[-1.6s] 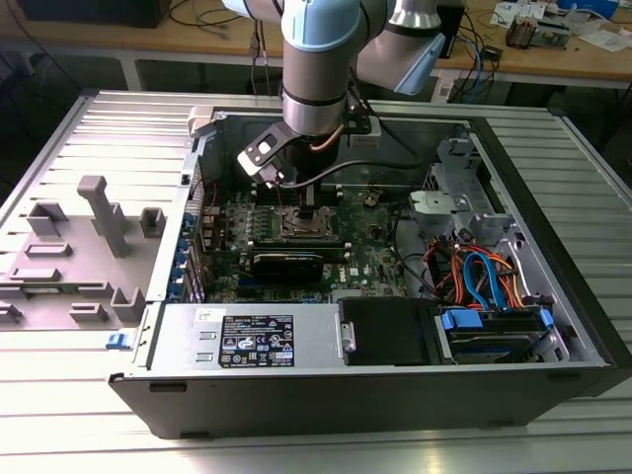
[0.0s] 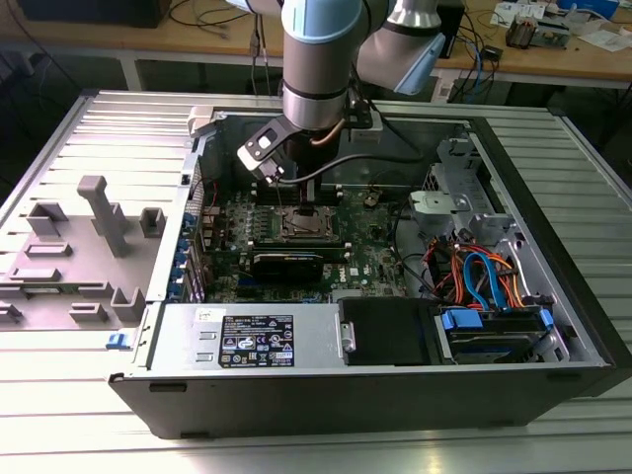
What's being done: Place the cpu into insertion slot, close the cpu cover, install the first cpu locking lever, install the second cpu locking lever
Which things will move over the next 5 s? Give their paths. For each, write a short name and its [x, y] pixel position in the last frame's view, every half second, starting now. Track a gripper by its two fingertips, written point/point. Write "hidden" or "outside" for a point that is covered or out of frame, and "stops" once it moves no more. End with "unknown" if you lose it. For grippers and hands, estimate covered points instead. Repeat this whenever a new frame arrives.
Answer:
gripper: [306, 213]/[306, 213] [306, 211]/[306, 211] [306, 210]/[306, 210] [306, 209]/[306, 209] [306, 208]/[306, 208] [306, 207]/[306, 207] [306, 204]/[306, 204] [307, 195]/[307, 195] [307, 184]/[307, 184] stops

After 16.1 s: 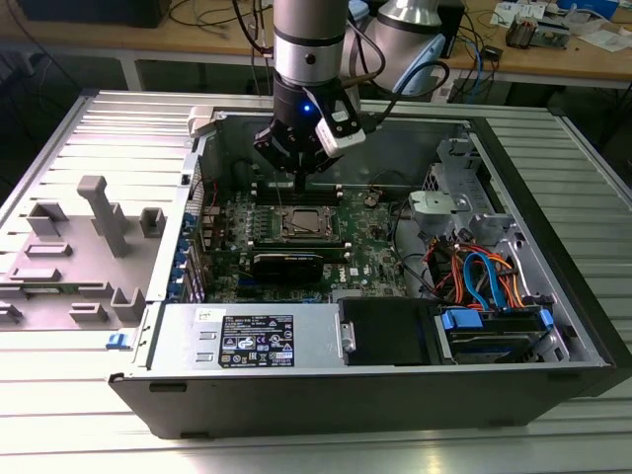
gripper: [299, 190]/[299, 190] [299, 190]/[299, 190] [292, 190]/[292, 190] [286, 190]/[285, 190] [281, 190]/[281, 190] [277, 190]/[277, 190] [273, 191]/[273, 191] [272, 191]/[272, 191] [272, 191]/[272, 191] [270, 191]/[270, 191] [266, 191]/[265, 191]

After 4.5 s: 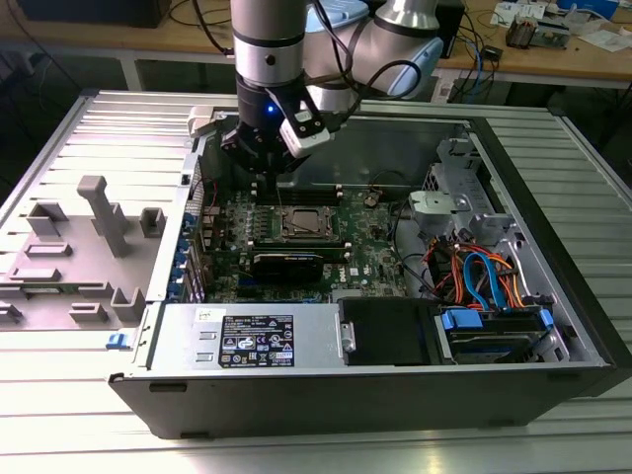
thin metal cpu locking lever: [278, 191] [278, 191] [278, 191] [278, 191] [278, 191] [278, 191] [279, 191] [280, 191] [284, 191] [290, 192] [299, 196]
gripper: [270, 191]/[270, 191] [266, 191]/[265, 191] [262, 191]/[262, 191] [262, 189]/[262, 189] [265, 186]/[265, 186] [265, 184]/[265, 184] [266, 182]/[266, 182] [272, 181]/[272, 181] [279, 182]/[279, 182] stops

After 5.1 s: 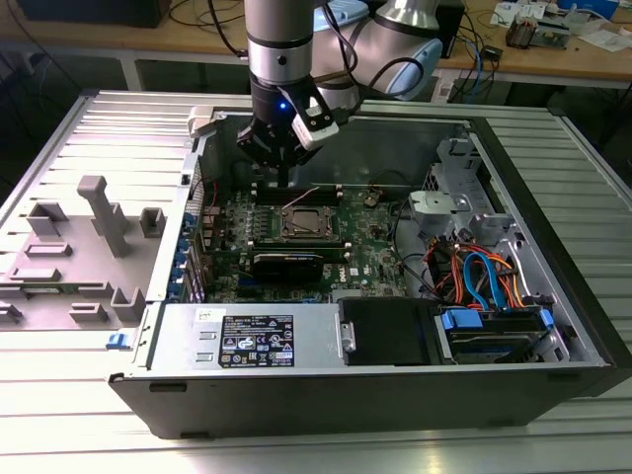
gripper: [283, 184]/[283, 184] [283, 184]/[283, 184] [283, 184]/[283, 184] [295, 190]/[294, 190] stops

